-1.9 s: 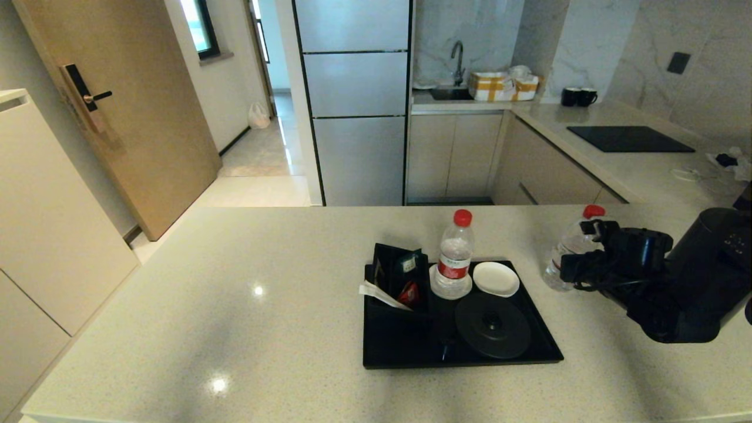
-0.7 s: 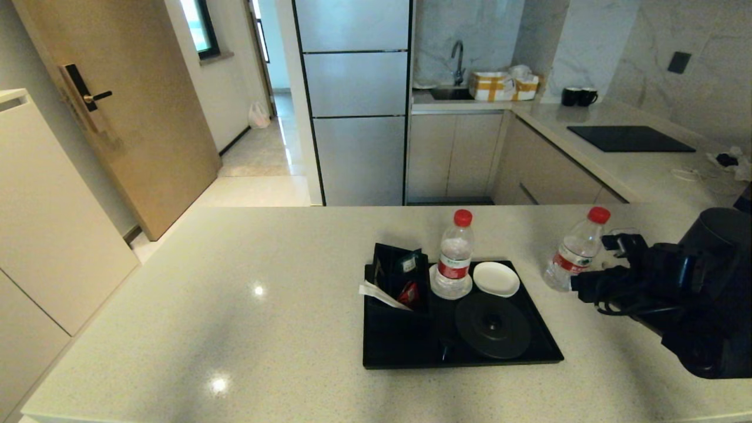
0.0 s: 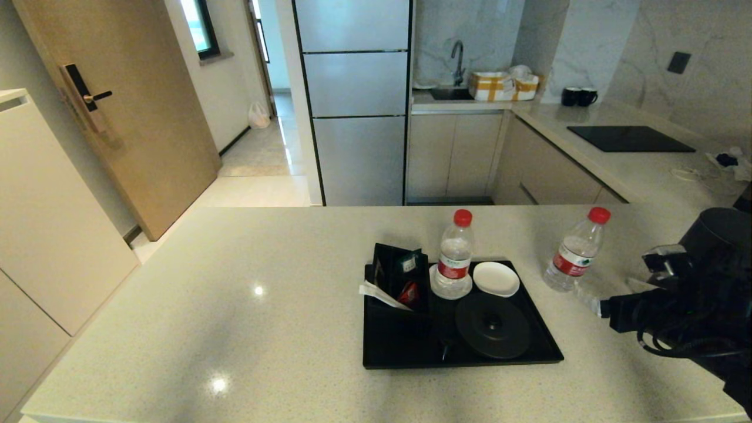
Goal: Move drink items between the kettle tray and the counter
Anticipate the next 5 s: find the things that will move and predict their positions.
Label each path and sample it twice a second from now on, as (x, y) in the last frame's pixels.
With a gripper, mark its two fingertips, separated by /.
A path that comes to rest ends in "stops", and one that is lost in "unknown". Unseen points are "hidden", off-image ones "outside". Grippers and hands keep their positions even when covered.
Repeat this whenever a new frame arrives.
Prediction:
robot's right gripper: (572, 286)/(623, 278) (592, 296)/(625, 287) (563, 298)/(564, 297) (521, 282)/(522, 281) (468, 280)/(491, 267) (456, 289)/(488, 270) (447, 278)/(483, 259) (440, 270)/(477, 252) (434, 262)/(471, 244) (444, 257)/(463, 248) (452, 253)/(471, 245)

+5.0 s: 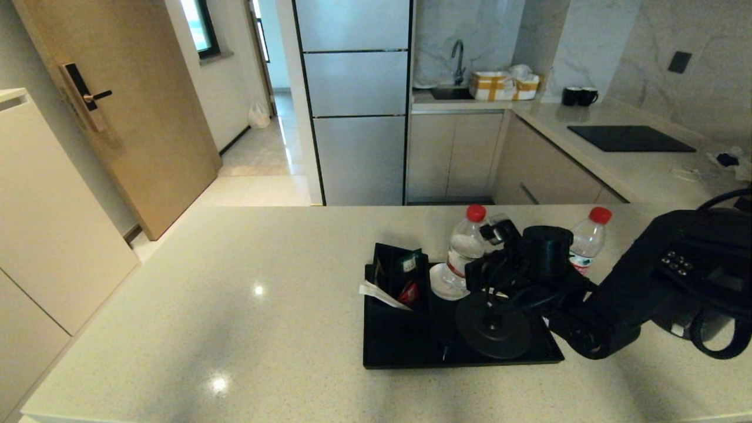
clear water bottle with red cap: (465, 250) (518, 242) (597, 262) (652, 303) (641, 309) (630, 314) (623, 320) (625, 328) stops
robot's right gripper: (452, 253)/(471, 245) (499, 236)/(521, 230) (574, 262)/(601, 256) (630, 306)/(657, 302) (619, 318)/(645, 315) (603, 321)/(628, 318) (600, 326)/(625, 323) (592, 332)/(632, 326) (600, 324)/(646, 316) (608, 315)/(656, 304) (633, 321)/(685, 305)

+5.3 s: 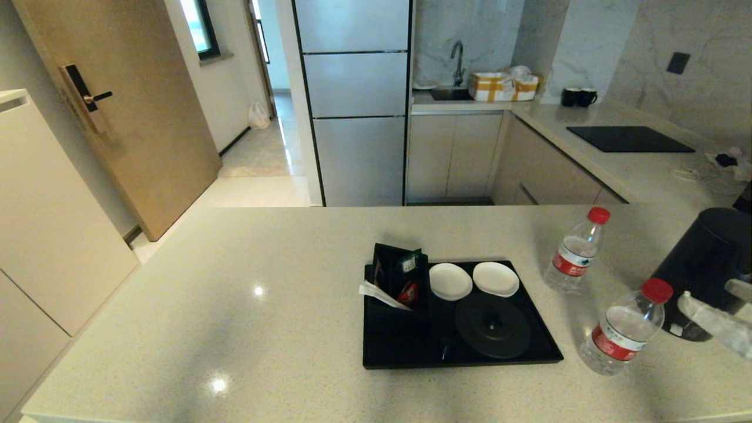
robot's right gripper: (671, 297)/(721, 282) (731, 290)/(732, 289) outside outside outside outside outside outside outside outside outside

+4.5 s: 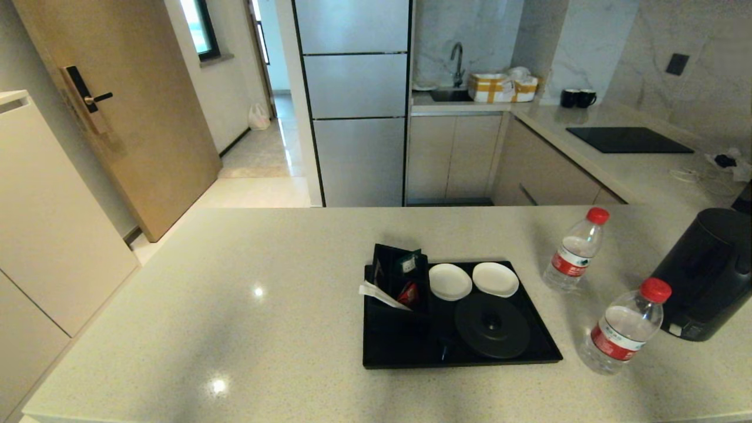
robot's right gripper: outside outside outside (730, 348)/(733, 348) (711, 342)/(714, 342) (715, 367)/(717, 367) (709, 361)/(712, 361) (688, 361)/(690, 361) (664, 345)/(695, 345) (642, 349)/(695, 346) (618, 321)/(674, 318)

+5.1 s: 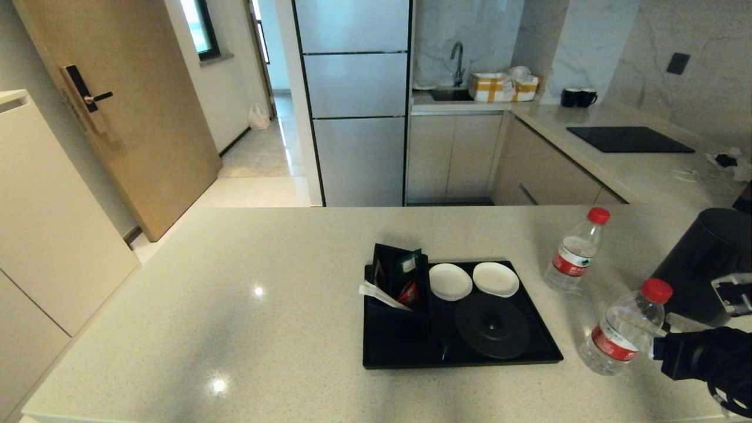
clear water bottle with red cap: (623, 329) (622, 329) (624, 329) (627, 322) (633, 302) (638, 281) (636, 264) (565, 251) (509, 247) (466, 247) (459, 246)
robot's right gripper: (610, 317)/(665, 314) (592, 314)/(645, 310) (593, 313)/(642, 310) (607, 313)/(634, 312) (612, 301)/(639, 300) (619, 274)/(647, 271) (613, 248)/(639, 243) (551, 234)/(576, 227) (490, 233)/(512, 225) (453, 236)/(474, 229) (448, 234)/(468, 228)

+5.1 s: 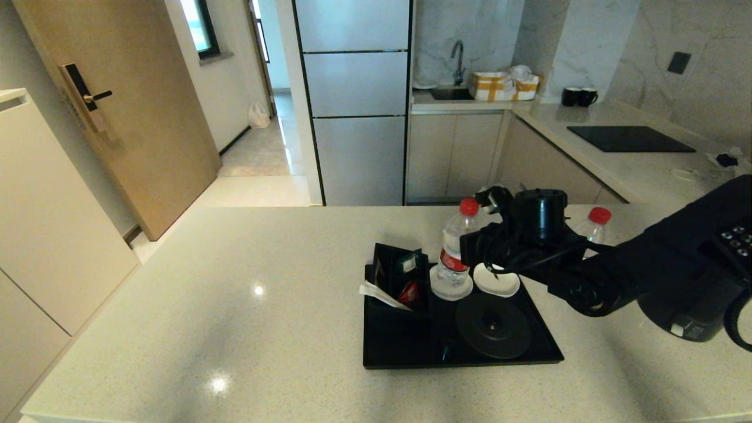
robot's right gripper: (448, 233)/(468, 227) (445, 236)/(465, 230) (440, 240)/(467, 232) (437, 242)/(472, 232) (458, 249)/(498, 239) (512, 254)/(538, 248) (597, 274)/(599, 274) (626, 288)/(627, 288) (587, 261)/(613, 260) (557, 256)/(598, 255) (554, 250)/(599, 250)

